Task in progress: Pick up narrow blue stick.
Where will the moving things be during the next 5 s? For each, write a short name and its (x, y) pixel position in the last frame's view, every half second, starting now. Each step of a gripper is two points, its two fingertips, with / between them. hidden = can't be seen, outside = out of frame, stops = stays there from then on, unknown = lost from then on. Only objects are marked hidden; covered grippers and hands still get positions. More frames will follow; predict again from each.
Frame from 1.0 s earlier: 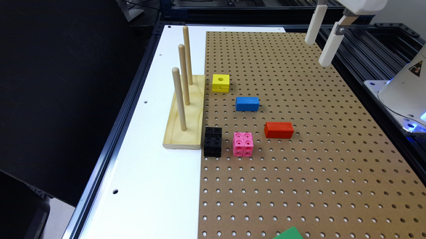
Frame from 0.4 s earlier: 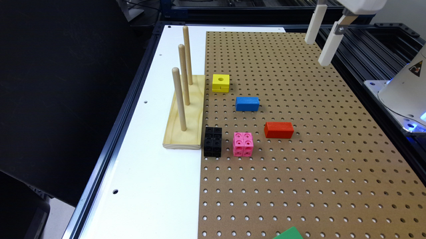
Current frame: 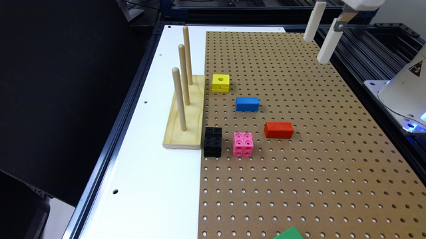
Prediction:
white robot gripper: (322, 62)/(308, 40) (314, 62)/(301, 40) (292, 63)/(282, 42) (285, 63)/(276, 41) (276, 76)/(269, 54) (273, 79)/(266, 57) (268, 91)/(263, 69) (265, 102)/(260, 80) (257, 102)/(254, 80) (252, 113)/(248, 91) (250, 118)/(247, 96)

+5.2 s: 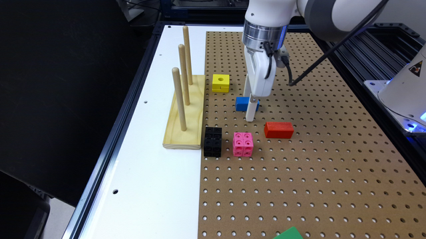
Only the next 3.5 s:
narrow blue block: (247, 104) (248, 105) (248, 104) (249, 96) (252, 83) (256, 71) (262, 56) (268, 42)
white robot gripper: (250, 119)/(246, 98) (246, 114)/(245, 103) (246, 112)/(245, 102) (248, 106)/(246, 94) (251, 93)/(249, 81) (254, 81)/(252, 69) (260, 67)/(257, 54) (266, 53)/(262, 40)

